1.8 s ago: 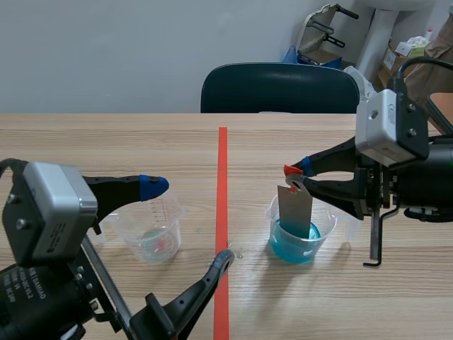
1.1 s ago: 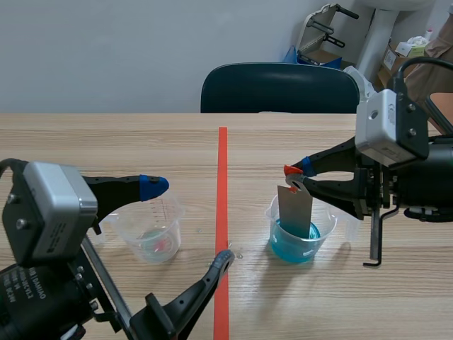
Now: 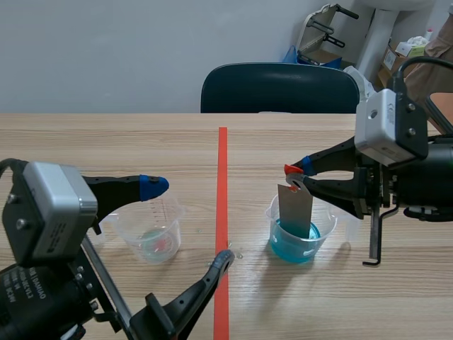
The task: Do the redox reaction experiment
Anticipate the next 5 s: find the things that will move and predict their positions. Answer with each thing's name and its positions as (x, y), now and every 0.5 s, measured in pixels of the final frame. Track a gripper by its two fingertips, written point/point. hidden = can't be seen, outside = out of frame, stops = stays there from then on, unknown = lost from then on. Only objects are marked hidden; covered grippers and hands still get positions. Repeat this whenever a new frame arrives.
metal plate with red tape tab: (294, 210) (294, 210) (294, 210) (294, 210) (294, 210) (294, 210) (299, 198) (304, 186) (313, 165) (318, 132) (318, 128)
robot's right gripper: (294, 178)/(294, 176) (294, 178)/(294, 176) (294, 178)/(294, 176) (294, 178)/(294, 176) (294, 178)/(294, 176) (294, 178)/(294, 176) (296, 175)/(296, 174) (310, 140)/(310, 138) (329, 106)/(329, 104) (341, 47)/(341, 45) (341, 46)/(341, 44)

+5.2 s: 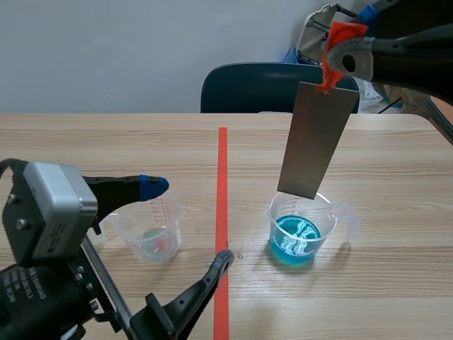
robot's left gripper: (164, 189)/(222, 248) (164, 189)/(222, 248) (164, 189)/(222, 248) (164, 189)/(222, 248) (164, 189)/(222, 248) (164, 189)/(222, 248) (164, 189)/(222, 248) (163, 188)/(212, 237) (178, 156)/(178, 156) (237, 166)/(237, 166) (259, 186)/(259, 186)

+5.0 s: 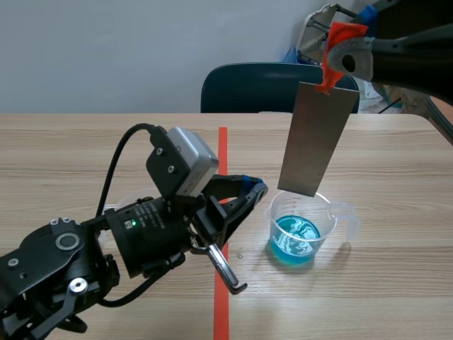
robot's left gripper: (259, 186)/(259, 186) (263, 183)/(263, 183) (261, 183)/(261, 183) (206, 196)/(206, 196) (100, 236)/(100, 236) outside outside outside outside outside outside

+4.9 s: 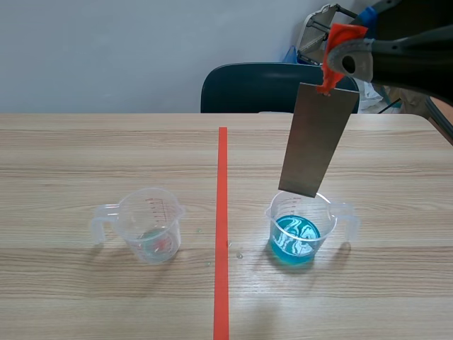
metal plate with red tape tab: (319, 129) (319, 129) (319, 129) (319, 129) (319, 129) (319, 129) (319, 129) (319, 129) (307, 128) (277, 127) (248, 126)
robot's right gripper: (341, 47)/(341, 45) (341, 47)/(341, 45) (341, 48)/(341, 46) (341, 48)/(341, 46) (341, 48)/(341, 46) (341, 48)/(341, 46) (341, 48)/(341, 46) (341, 48)/(341, 46) (341, 48)/(341, 46) (325, 40)/(325, 38) (260, 52)/(260, 50)

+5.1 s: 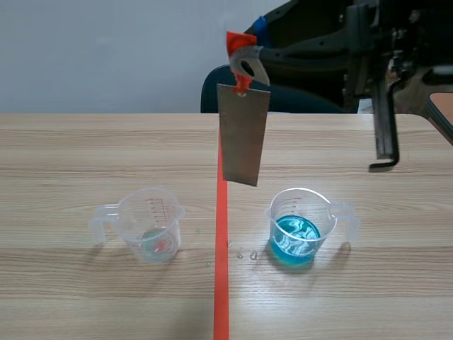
metal plate with red tape tab: (242, 126) (177, 130) (128, 135) (109, 139) (101, 139) stops
robot's right gripper: (242, 54)/(242, 52) (160, 41)/(160, 40) (91, 51)/(91, 49) (62, 58)/(63, 57) (56, 58)/(57, 56) stops

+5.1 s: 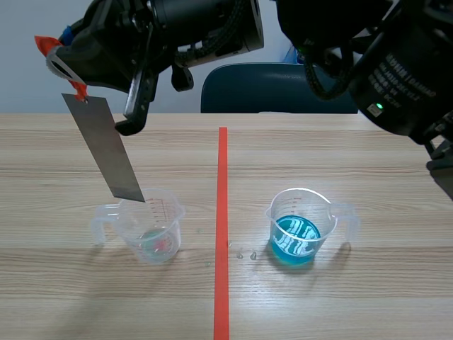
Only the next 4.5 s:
metal plate with red tape tab: (102, 140) (115, 155) (129, 169) (140, 180) (146, 188) (147, 196) (148, 202) (149, 207) (144, 216) (141, 220)
robot's right gripper: (57, 58)/(58, 57) (57, 58)/(58, 57) (76, 102)/(77, 101) (110, 121)/(110, 120) (123, 131)/(124, 131) (117, 146)/(117, 145) (118, 146)/(118, 145) (112, 177)/(126, 139) (95, 189)/(119, 128) (90, 189)/(117, 129)

